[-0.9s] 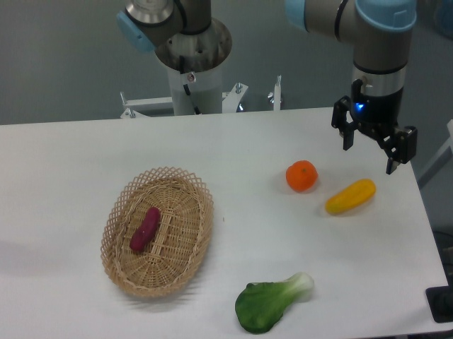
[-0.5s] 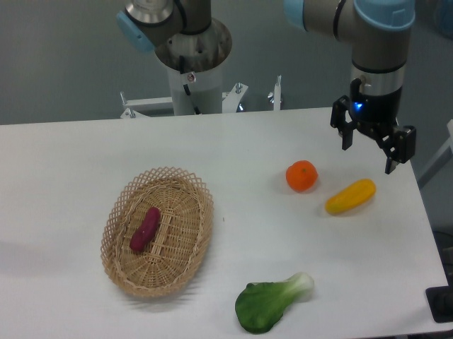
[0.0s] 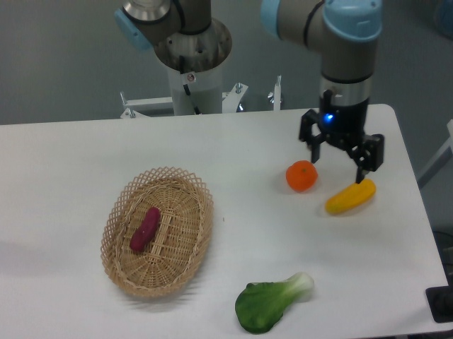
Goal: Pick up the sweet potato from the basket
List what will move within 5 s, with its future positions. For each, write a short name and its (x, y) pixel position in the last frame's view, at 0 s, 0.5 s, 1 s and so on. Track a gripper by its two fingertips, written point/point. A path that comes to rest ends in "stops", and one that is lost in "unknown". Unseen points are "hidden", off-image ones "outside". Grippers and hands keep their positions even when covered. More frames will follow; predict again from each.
purple sweet potato: (145, 229) (145, 229) (145, 229) (145, 229) (145, 229) (145, 229) (145, 229) (145, 229) (146, 233) (171, 247) (259, 241)
gripper: (360, 179)/(319, 160) (297, 197)/(254, 183) (227, 219)/(188, 204) (181, 241)/(147, 222) (165, 235)/(134, 215) (164, 239)/(134, 219) (163, 239)/(134, 219) (159, 237)/(145, 227) (156, 236)/(150, 232) (174, 251)/(168, 247) (266, 245)/(259, 242)

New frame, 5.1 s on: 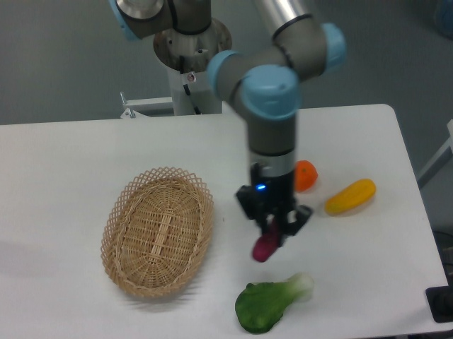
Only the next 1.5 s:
purple sweet potato: (269, 239) (336, 216) (343, 215) (350, 215)
gripper: (277, 242)/(269, 239) (348, 219)/(340, 215) (358, 219)/(350, 215) (361, 219)/(352, 215)

